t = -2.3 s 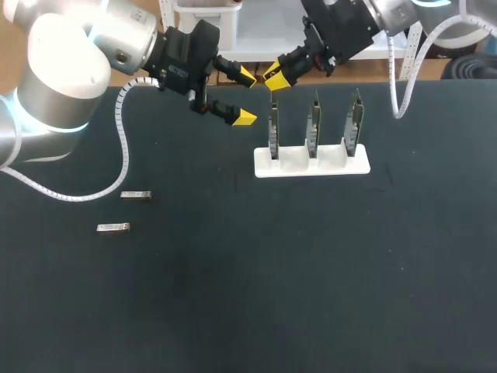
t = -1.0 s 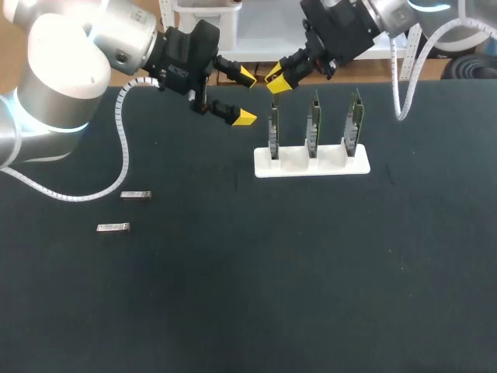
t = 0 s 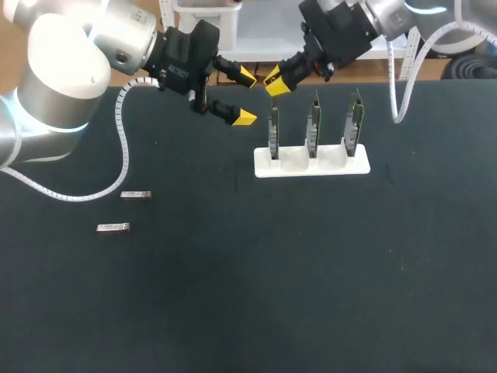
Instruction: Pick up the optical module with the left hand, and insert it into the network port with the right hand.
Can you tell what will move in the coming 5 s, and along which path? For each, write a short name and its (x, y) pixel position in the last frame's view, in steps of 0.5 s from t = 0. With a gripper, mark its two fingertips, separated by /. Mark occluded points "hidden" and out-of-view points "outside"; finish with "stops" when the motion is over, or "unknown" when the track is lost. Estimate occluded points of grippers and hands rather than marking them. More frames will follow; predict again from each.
robot's right gripper: (269, 89)/(268, 85) (270, 94)/(269, 90) (270, 96)/(269, 93) (270, 101)/(268, 90) (278, 102)/(272, 77) (284, 106)/(279, 80) (291, 105)/(288, 84) (290, 93)/(290, 92) (283, 89)/(283, 89) (275, 90)/(275, 89) (270, 93)/(270, 93)

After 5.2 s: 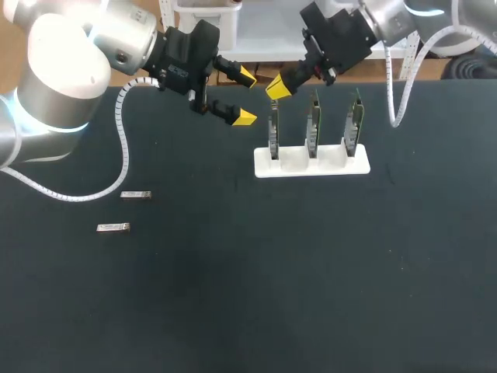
robot's right gripper: (269, 94)/(269, 94) (271, 96)/(271, 95) (272, 97)/(272, 97) (271, 94)/(270, 93) (280, 85)/(280, 85) (320, 103)/(320, 103) (339, 110)/(339, 110) (345, 105)/(345, 105) (340, 100)/(340, 100) (343, 99)/(343, 98) (347, 93)/(347, 93)

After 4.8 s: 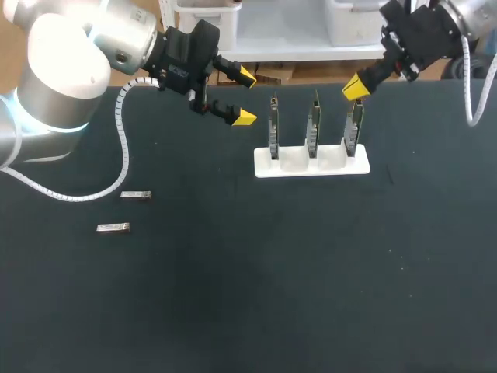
robot's left gripper: (253, 84)/(252, 118) (253, 84)/(252, 118) (253, 84)/(252, 118) (253, 84)/(252, 118) (253, 84)/(252, 118) (255, 83)/(253, 118) (233, 62)/(230, 100) (183, 74)/(178, 113) (146, 84)/(145, 124) (145, 86)/(144, 126) (133, 92)/(131, 134)
robot's right gripper: (346, 96)/(346, 95) (343, 92)/(343, 92) (340, 94)/(340, 94) (338, 94)/(338, 94) (341, 101)/(334, 86) stops

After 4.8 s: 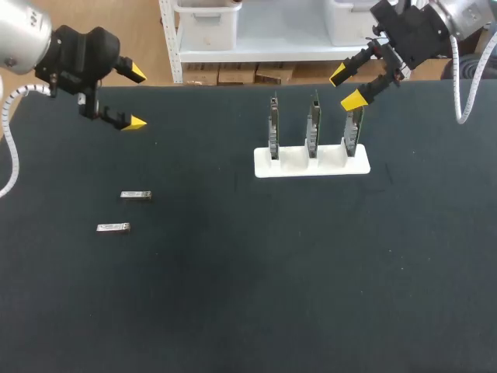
robot's left gripper: (143, 82)/(142, 123) (107, 108)/(107, 148) (93, 122)/(92, 161) (89, 143)/(88, 180) (93, 156)/(88, 196) (104, 166)/(98, 206) (112, 166)/(108, 205) (117, 166)/(114, 203) (120, 171)/(117, 208) (127, 175)/(123, 213) (132, 174)/(129, 212)

